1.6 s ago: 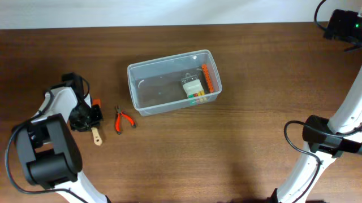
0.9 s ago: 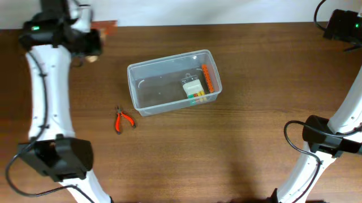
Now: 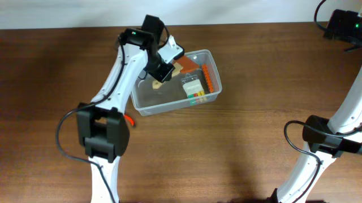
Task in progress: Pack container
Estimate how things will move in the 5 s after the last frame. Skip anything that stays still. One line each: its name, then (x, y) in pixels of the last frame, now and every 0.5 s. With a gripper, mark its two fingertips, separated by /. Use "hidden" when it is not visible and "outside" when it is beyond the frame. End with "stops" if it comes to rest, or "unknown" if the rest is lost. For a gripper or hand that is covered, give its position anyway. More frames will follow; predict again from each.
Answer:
orange scraper with wooden handle: (177, 70) (176, 78) (176, 86) stops
robot's left gripper: (167, 75)/(170, 77) (166, 94)/(169, 96) (166, 88)/(170, 91) (144, 49)/(162, 56) (84, 54)/(112, 45) (64, 79)/(97, 71) (95, 116)/(122, 113) (104, 122)/(128, 120) (102, 123)/(126, 122) (103, 121)/(124, 120) (105, 124)/(122, 123)

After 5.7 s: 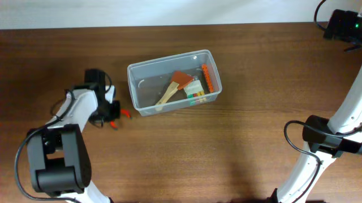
red-handled pliers: (117, 115) (108, 67) (141, 70) (162, 80) (170, 92) stops
robot's left gripper: (111, 118)/(113, 118) (103, 69)/(105, 69) (146, 66)/(148, 67) (155, 83)/(157, 84) (160, 88)/(170, 92) (136, 49)/(156, 52) (47, 57)/(78, 48) (39, 64)/(72, 55) (41, 62)/(78, 53) (41, 63)/(77, 54) (62, 52)/(92, 35)
robot's right gripper: (331, 28)/outside (331, 28)/outside (331, 28)/outside (331, 28)/outside (331, 28)/outside (331, 28)/outside (331, 28)/outside (293, 23)/(327, 27) (251, 47)/(287, 42) stops

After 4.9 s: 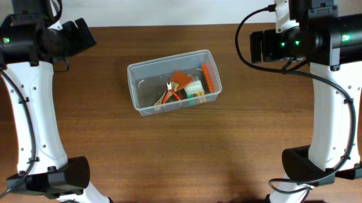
robot's left gripper: (59, 51)/(90, 36) (65, 52)/(94, 35) (56, 57)/(87, 40) (17, 127)/(56, 104) (59, 142)/(88, 125) (79, 143)/(104, 130) (83, 147)/(108, 135) (81, 143)/(110, 137) stops
robot's right gripper: (251, 48)/(287, 43) (251, 48)/(287, 43) (251, 48)/(287, 43) (251, 48)/(287, 43) (251, 49)/(287, 44) (251, 49)/(287, 43) (251, 49)/(287, 43) (251, 49)/(287, 43) (251, 49)/(287, 43) (251, 49)/(287, 44) (260, 49)/(299, 44)

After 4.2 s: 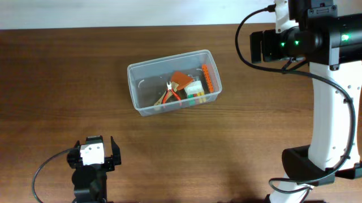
robot's right gripper: (251, 49)/(287, 43) (251, 49)/(287, 43) (282, 53)/(328, 48) (293, 81)/(338, 79) (268, 113)/(303, 113) (261, 123)/(293, 122) (256, 126)/(287, 124) (252, 128)/(281, 124) stops

